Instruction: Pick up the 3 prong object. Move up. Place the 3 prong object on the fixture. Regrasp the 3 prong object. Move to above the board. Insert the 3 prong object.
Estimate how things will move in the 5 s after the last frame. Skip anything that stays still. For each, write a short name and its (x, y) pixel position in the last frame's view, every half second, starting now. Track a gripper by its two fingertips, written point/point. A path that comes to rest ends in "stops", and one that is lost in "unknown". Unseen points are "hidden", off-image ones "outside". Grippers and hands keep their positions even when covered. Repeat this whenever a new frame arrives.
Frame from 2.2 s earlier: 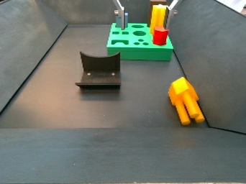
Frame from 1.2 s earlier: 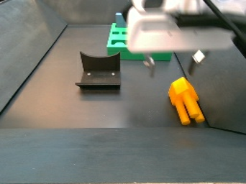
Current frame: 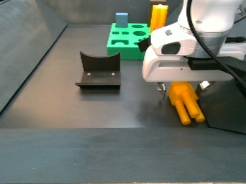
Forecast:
orange three-prong object: (185, 99) (182, 99) (183, 100) (185, 97) (189, 85) (196, 66) (199, 46) (192, 25) (166, 17) (148, 16) (130, 15)
gripper: (164, 98)/(194, 97) (171, 98)/(185, 98) (172, 99)/(186, 98) (173, 96)/(187, 96) (177, 84)/(191, 84) (181, 71)/(197, 70) (189, 50)/(206, 49) (177, 31)/(195, 32) (156, 23)/(172, 24) (137, 18)/(152, 19) (122, 18)/(137, 19)

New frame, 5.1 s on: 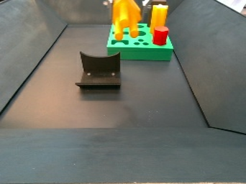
orange three-prong object: (126, 15) (108, 17) (97, 19) (98, 40) (99, 62) stops
gripper: (118, 18)/(133, 19) (102, 17)/(116, 18) (90, 17)/(105, 17) (93, 43)/(106, 42) (93, 58)/(105, 58) (93, 58)/(105, 58) (83, 49)/(111, 49) (78, 26)/(110, 26) (80, 4)/(112, 2) (81, 6)/(113, 4) (81, 8)/(113, 5)

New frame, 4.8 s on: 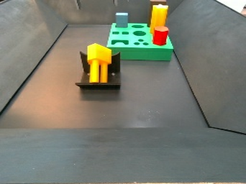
orange three-prong object: (99, 62) (99, 62) (99, 62) (99, 62) (99, 62) (99, 62) (99, 62) (99, 62) (99, 62) (98, 50) (96, 36)
gripper: (81, 7)/(113, 4) (81, 8)/(114, 5) (81, 7)/(115, 5) (81, 6)/(116, 3) (81, 5)/(115, 2) (84, 25)/(116, 22) (85, 46)/(115, 44) (87, 61)/(115, 60) (87, 63)/(115, 61) (94, 56)/(107, 55) (92, 40)/(107, 39)

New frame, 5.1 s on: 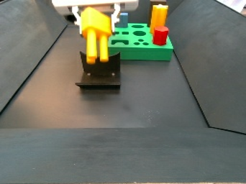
orange three-prong object: (96, 33) (96, 11) hidden hidden hidden hidden hidden (139, 0) (143, 2) (143, 6) (140, 12)
gripper: (92, 36)/(107, 35) (90, 10)/(107, 9) outside outside outside outside outside outside outside outside/(150, 0) (135, 5)/(144, 7)

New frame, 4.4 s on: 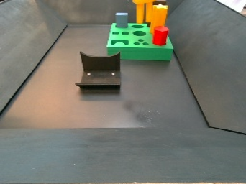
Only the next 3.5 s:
orange three-prong object: (143, 5) (141, 11) (139, 17) (142, 23) (143, 26) (142, 26) (143, 28) (148, 29)
green board with shaped holes: (140, 42) (140, 42) (140, 42) (140, 42) (140, 42) (140, 42) (142, 42) (145, 42)
gripper: outside (135, 4)/(145, 6) (138, 14)/(146, 16) (140, 19)/(148, 22) (141, 22)/(149, 24) (139, 21)/(147, 24) (141, 23)/(149, 26) (146, 25)/(154, 28)

